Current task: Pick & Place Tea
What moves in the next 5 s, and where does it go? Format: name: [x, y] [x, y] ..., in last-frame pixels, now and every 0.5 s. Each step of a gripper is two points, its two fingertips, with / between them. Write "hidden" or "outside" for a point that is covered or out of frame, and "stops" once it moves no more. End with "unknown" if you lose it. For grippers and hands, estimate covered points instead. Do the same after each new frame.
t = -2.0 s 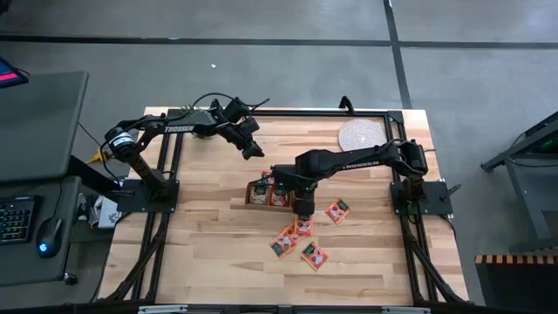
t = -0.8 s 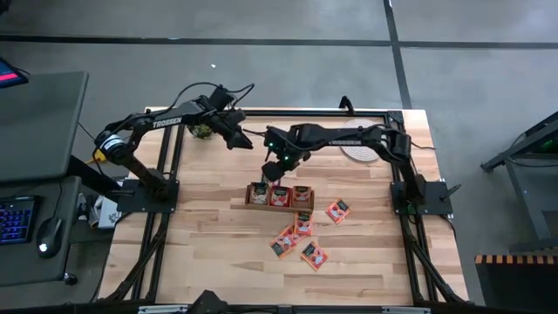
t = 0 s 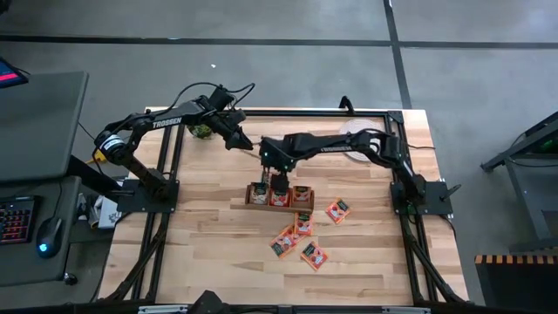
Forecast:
red tea bag: [270, 179] [273, 180] [273, 180] [273, 179] hidden hidden hidden [274, 121] [274, 121] hidden hidden
robot's left gripper: [252, 145]/[253, 149] [252, 145]/[253, 148] [252, 145]/[253, 148] [252, 144]/[253, 148] [252, 144]/[253, 148] [252, 144]/[253, 148] [261, 135]/[260, 137] [268, 119]/[267, 122] [269, 113]/[269, 117] [268, 115]/[269, 118] [271, 118]/[273, 123]
robot's right gripper: [275, 179]/[278, 167] [275, 184]/[276, 171] [276, 187]/[277, 174] [279, 178]/[281, 172] [282, 165]/[283, 165] [284, 141]/[284, 140] [283, 128]/[283, 128] [279, 127]/[280, 127] stops

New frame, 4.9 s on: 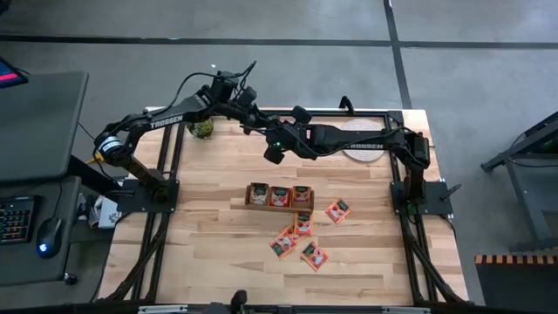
red tea bag: hidden hidden hidden [273, 127] [277, 159] [281, 186] [280, 189] [280, 190] stops
robot's left gripper: [271, 119]/[273, 124] [271, 117]/[273, 122] [272, 121]/[272, 122] [269, 126]/[269, 126] [273, 156]/[273, 156] [277, 187]/[277, 187] [278, 194]/[278, 194] [277, 196]/[277, 196] [276, 198]/[276, 198] [276, 195]/[276, 198] [276, 188]/[277, 197]
robot's right gripper: [277, 127]/[278, 126] [277, 128]/[277, 127] [275, 131]/[277, 129] [283, 123]/[291, 114] [323, 103]/[333, 93] [332, 112]/[341, 101] [329, 118]/[337, 108] [328, 121]/[336, 110] stops

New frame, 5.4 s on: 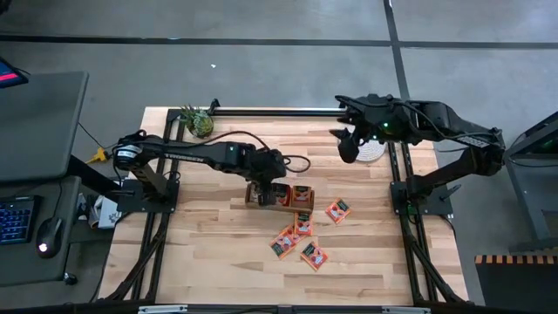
robot's left gripper: [277, 177]/[278, 186] [260, 178]/[263, 187] [261, 204]/[264, 213] [269, 205]/[271, 215] stops
robot's right gripper: [329, 131]/[336, 120] [347, 162]/[352, 150] [344, 197]/[349, 187] [344, 206]/[352, 202] [346, 207]/[354, 203] [345, 209]/[356, 208] [343, 209]/[354, 210] [341, 210]/[352, 211] [336, 211]/[347, 213] [341, 209]/[345, 210] [341, 205]/[341, 205]

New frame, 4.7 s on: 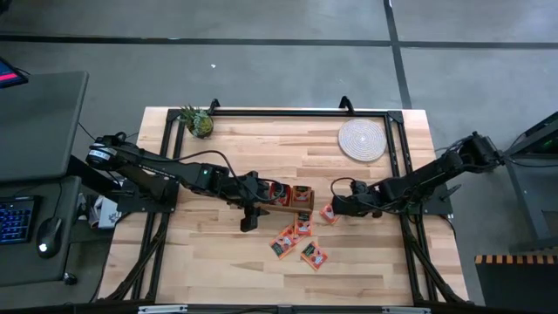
orange tea bag: [331, 213] [328, 200] [327, 186] [325, 165] [315, 167] [304, 175] [301, 183] [303, 191] [303, 194] stops
robot's right gripper: [343, 208]/[344, 208] [339, 200]/[339, 200] [337, 189]/[337, 189] [335, 168]/[336, 168] [332, 152]/[332, 152] [312, 167]/[312, 167] [310, 178]/[310, 178] [311, 188]/[311, 188] [311, 193]/[311, 193] stops

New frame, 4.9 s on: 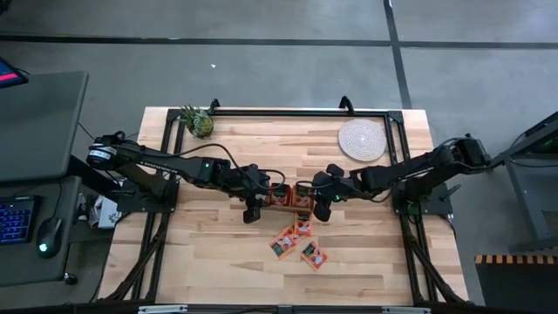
robot's right gripper: [308, 196]/[310, 191] [309, 206]/[313, 199] [319, 235]/[322, 227] [311, 248]/[314, 240] [309, 252]/[312, 245] [307, 251]/[310, 244] [310, 247]/[315, 236] [306, 250]/[310, 239] [309, 254]/[313, 244] [312, 254]/[314, 247] [313, 249]/[313, 249]

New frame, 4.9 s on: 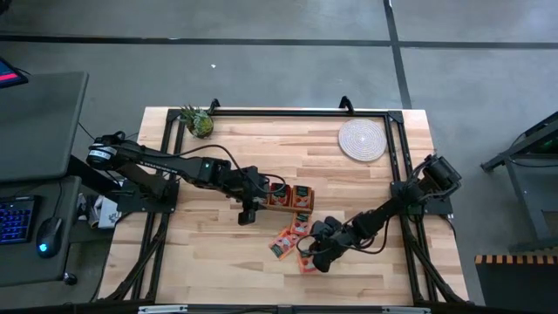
orange tea bag: [309, 261] [305, 248] [301, 219] [300, 208] [300, 196] [300, 188] [300, 191] [301, 194] stops
robot's right gripper: [314, 250]/[314, 249] [308, 236]/[308, 236] [305, 212]/[305, 212] [302, 199]/[302, 199] [303, 190]/[303, 190] [304, 182]/[304, 182] [304, 185]/[304, 185] [304, 193]/[304, 193] [304, 192]/[304, 192] [300, 195]/[304, 190] [300, 232]/[301, 224]

